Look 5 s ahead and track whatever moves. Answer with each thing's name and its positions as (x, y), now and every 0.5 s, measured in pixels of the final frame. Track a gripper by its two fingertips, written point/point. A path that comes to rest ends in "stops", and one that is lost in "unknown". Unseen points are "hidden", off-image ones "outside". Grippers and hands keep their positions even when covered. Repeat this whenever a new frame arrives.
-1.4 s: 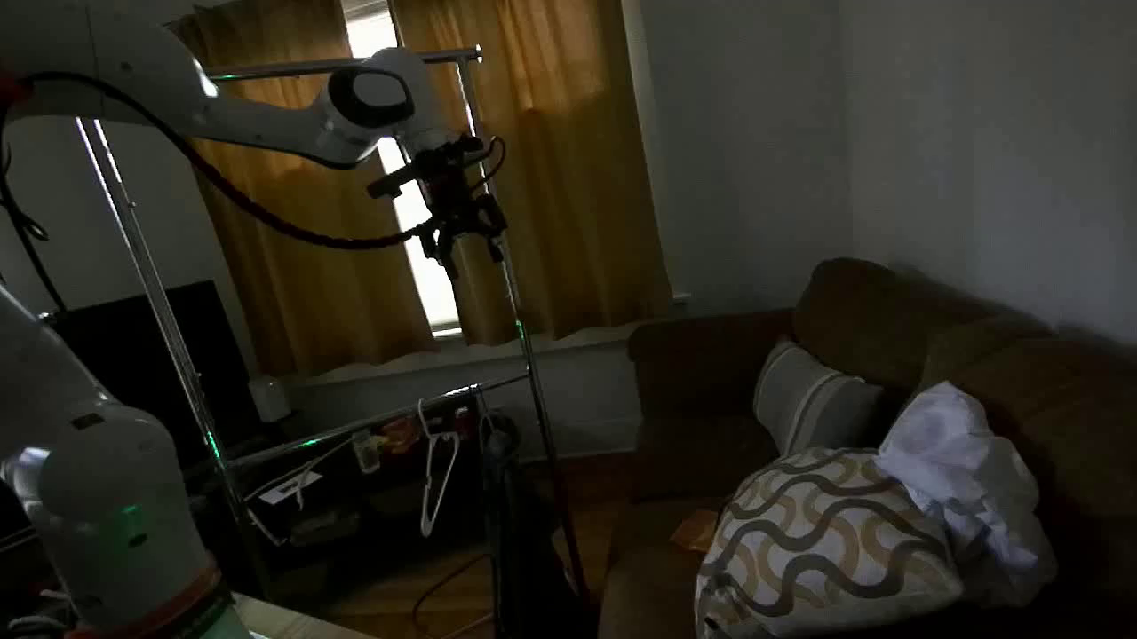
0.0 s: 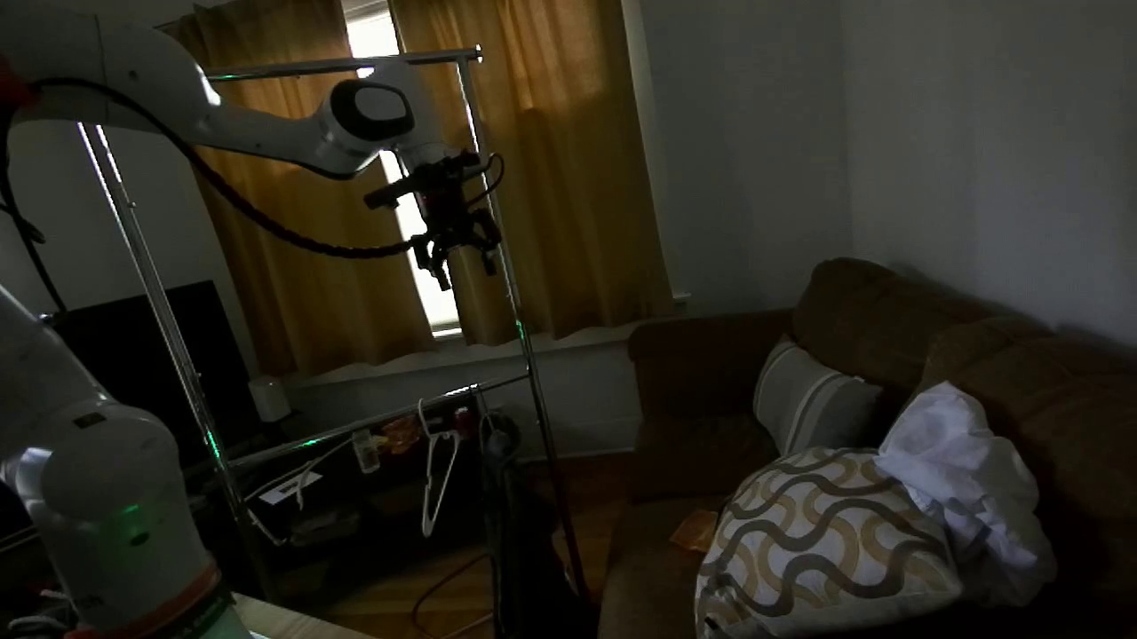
gripper: (492, 275)/(449, 291) (468, 323)/(420, 331) (457, 373)/(407, 372) (461, 397)/(411, 395) (459, 400)/(411, 397) (453, 418)/(409, 415) (452, 435)/(410, 434) (450, 433)/(409, 431) (445, 447)/(406, 445) (451, 444)/(421, 446) (444, 447)/(436, 448)

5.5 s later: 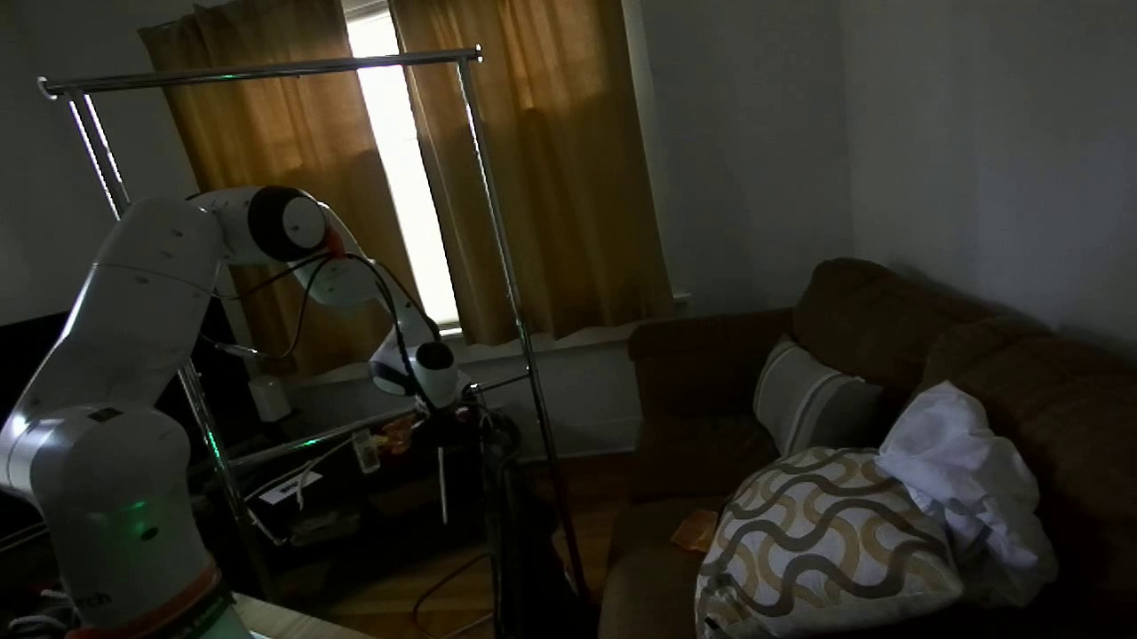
white plastic hanger: (441, 458) (434, 453) (435, 448) (427, 421) (409, 374) (400, 345) (392, 316) (376, 274) (373, 262) (366, 222) (355, 193)
gripper: (440, 442)/(438, 442) (432, 441)/(430, 441) (434, 442)/(432, 443) (427, 422)/(425, 423) (410, 372)/(407, 373) (398, 340)/(396, 341) (393, 318)/(391, 319) (374, 275)/(372, 276) (373, 270)/(370, 272) (362, 210)/(360, 212) (348, 182)/(346, 183)

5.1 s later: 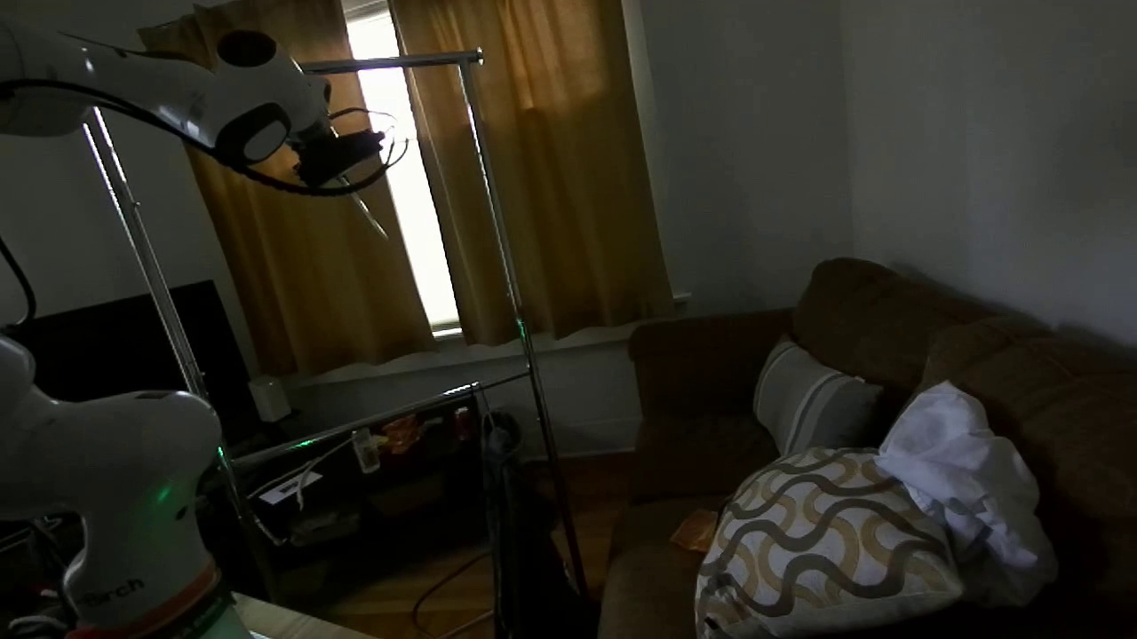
white plastic hanger: (353, 192) (344, 177) (343, 166) (345, 160) (347, 163) (348, 165) (341, 164) (330, 158) (327, 155) (324, 142) (320, 125)
gripper: (345, 179)/(343, 181) (326, 161)/(323, 162) (322, 144)/(320, 145) (322, 132)/(320, 134) (316, 124)/(314, 125) (317, 126)/(314, 127) (317, 129)/(315, 131) (304, 133)/(302, 134) (307, 133)/(305, 135) (296, 106)/(294, 107) (307, 101)/(305, 102)

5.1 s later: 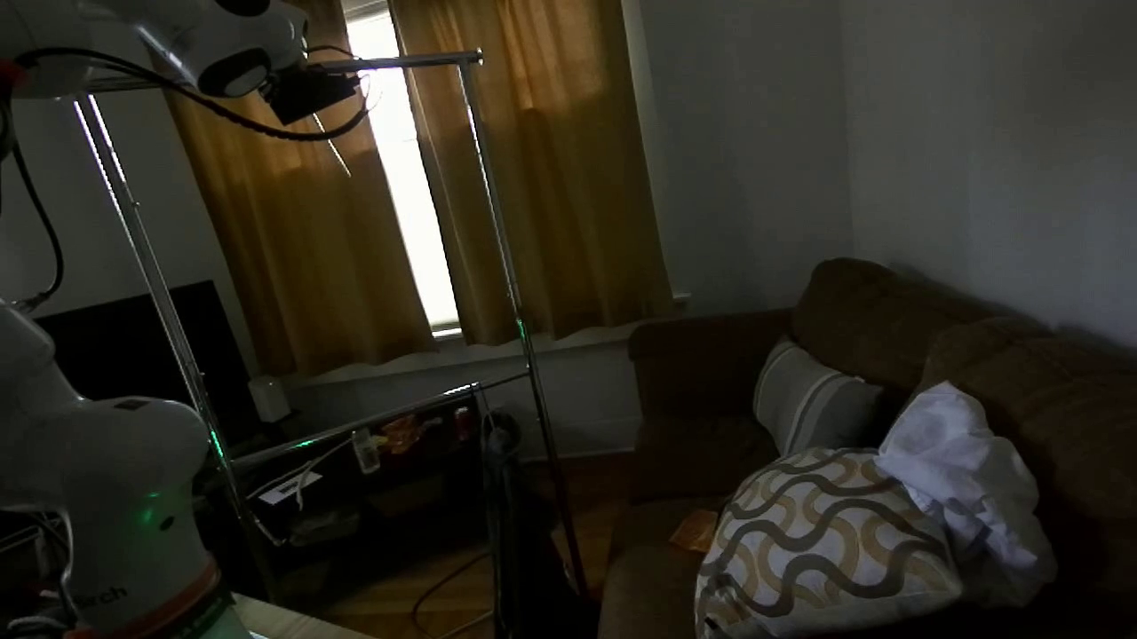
white plastic hanger: (320, 122) (319, 123) (323, 134) (323, 141) (318, 141) (310, 140) (303, 139) stops
gripper: (308, 102)/(306, 103) (307, 107)/(305, 107) (318, 124)/(315, 124) (318, 133)/(315, 134) (312, 137)/(310, 138) (306, 138)/(303, 138) (310, 142)/(295, 145) (325, 145)/(287, 153) (310, 148)/(264, 154) (299, 153)/(248, 158) (298, 161)/(245, 164)

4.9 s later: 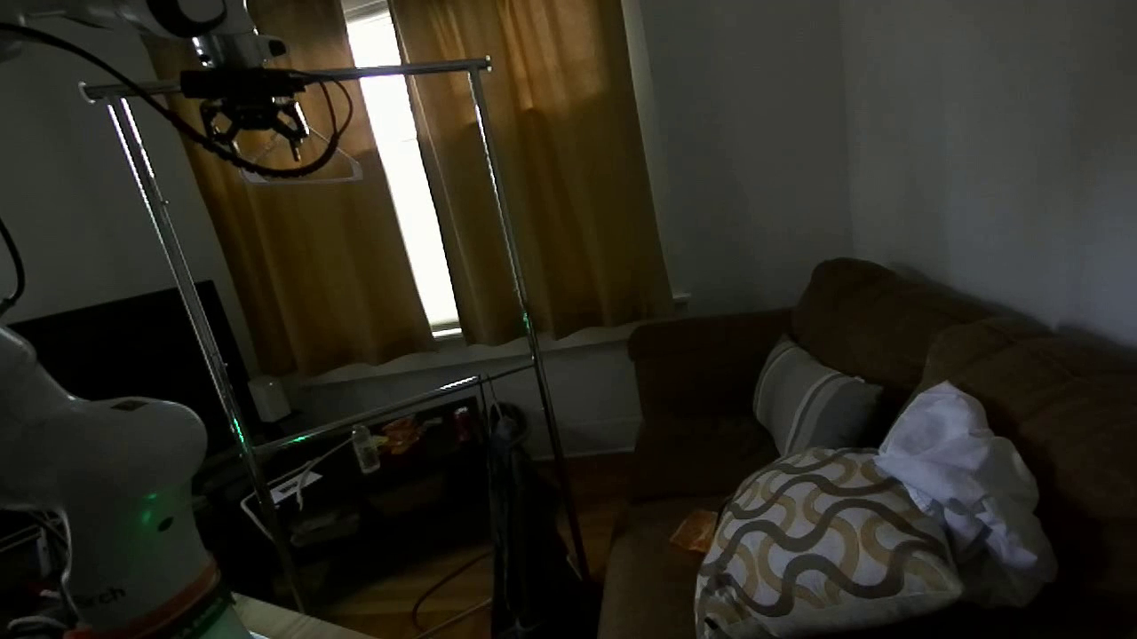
gripper: (299, 159)/(246, 163) (300, 161)/(247, 166) (308, 167)/(254, 171) (356, 197)/(303, 197) (409, 254)/(361, 260) (422, 278)/(375, 285) (433, 305)/(387, 309) (452, 369)/(409, 368) (471, 407)/(431, 407) (479, 410)/(439, 411) (485, 413)/(448, 419)

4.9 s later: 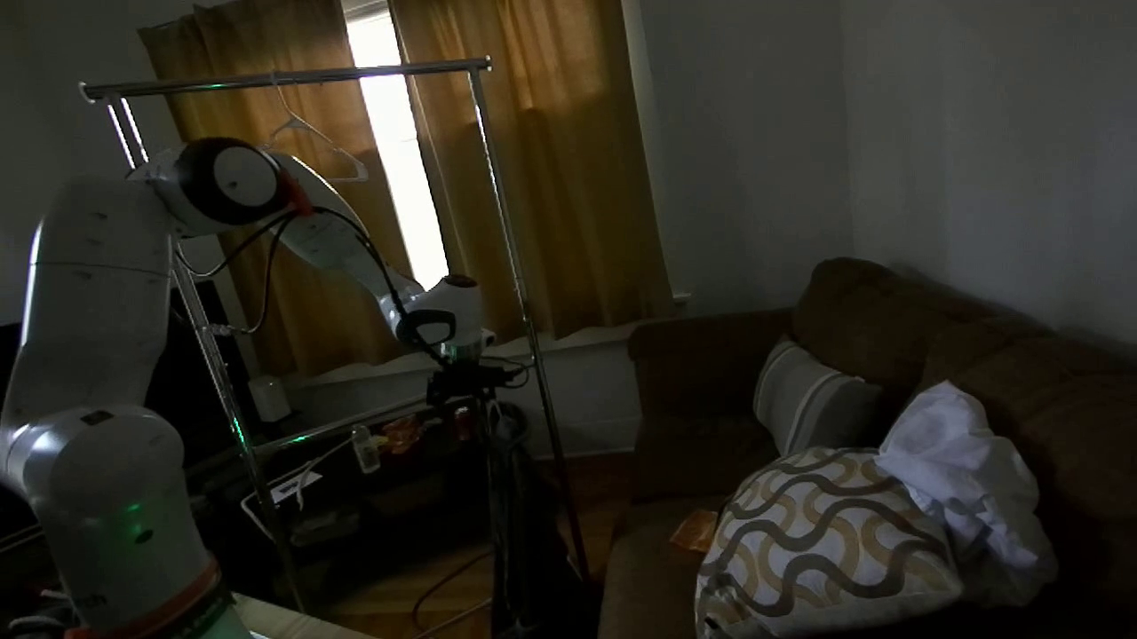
black plastic hanger: (490, 447) (490, 447) (490, 447) (490, 447) (491, 447) (491, 445) (478, 430) (459, 425) (451, 412) (446, 388) (439, 353)
gripper: (481, 412)/(443, 417) (486, 413)/(451, 421) (491, 417)/(458, 425) (488, 422)/(465, 428) (479, 426)/(475, 427) (480, 423)/(477, 424) (474, 413)/(472, 414) (455, 424)/(452, 424) (448, 423)/(445, 423) (446, 393)/(442, 393) (441, 357)/(438, 358)

